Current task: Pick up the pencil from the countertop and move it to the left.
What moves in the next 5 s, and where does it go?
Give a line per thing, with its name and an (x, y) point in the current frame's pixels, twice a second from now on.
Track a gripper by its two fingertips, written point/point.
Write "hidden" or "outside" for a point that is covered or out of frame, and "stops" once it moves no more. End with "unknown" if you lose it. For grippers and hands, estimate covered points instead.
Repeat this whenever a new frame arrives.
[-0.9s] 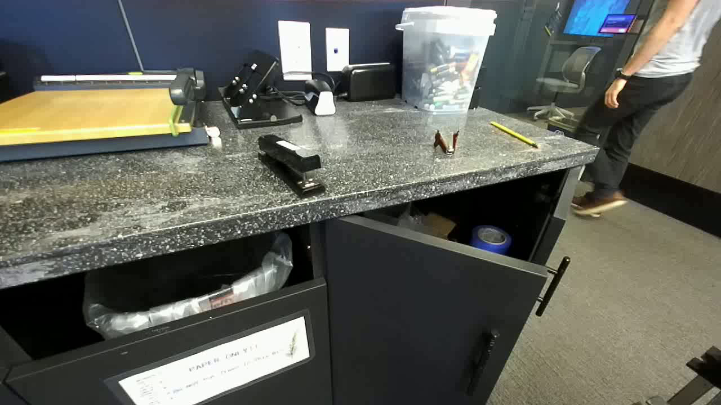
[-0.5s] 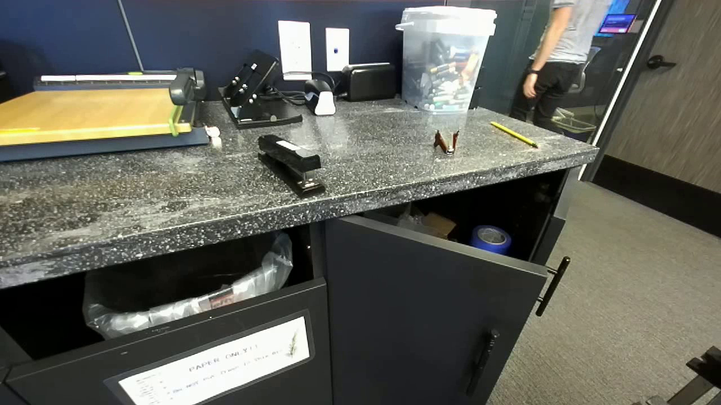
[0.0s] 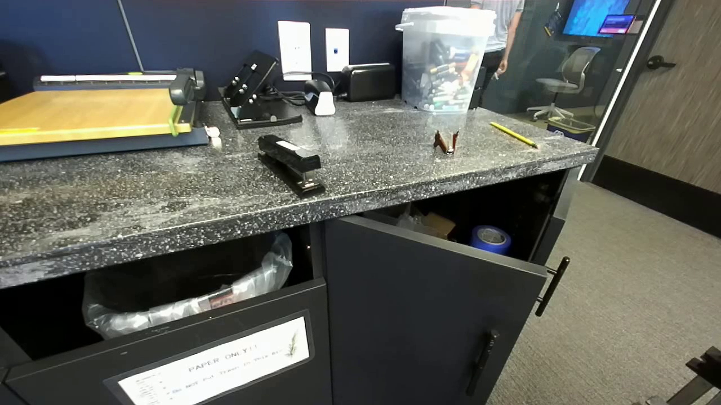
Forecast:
yellow pencil: (514, 134) (514, 134) (514, 134) (514, 134) (514, 134) (514, 134) (514, 134) (522, 133) (527, 119) (490, 48) (409, 52)
gripper: outside outside (667, 42)/(607, 42) (591, 92)/(540, 90) (562, 110)/(516, 105) (551, 130)/(509, 122) (547, 145)/(512, 138) (536, 144)/(524, 141) (529, 130)/(525, 130) (499, 50)/(495, 49) (424, 56)/(419, 55)

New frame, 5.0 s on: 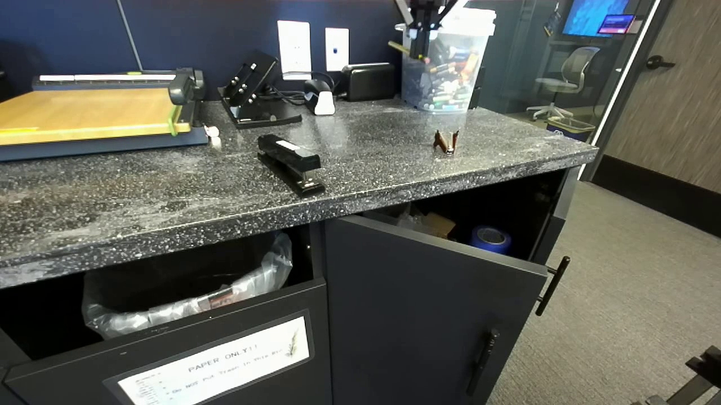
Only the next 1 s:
yellow pencil: (409, 52) (401, 96) (392, 140)
gripper: (424, 56)/(419, 55) (400, 156)/(396, 157) (411, 165)/(394, 169)

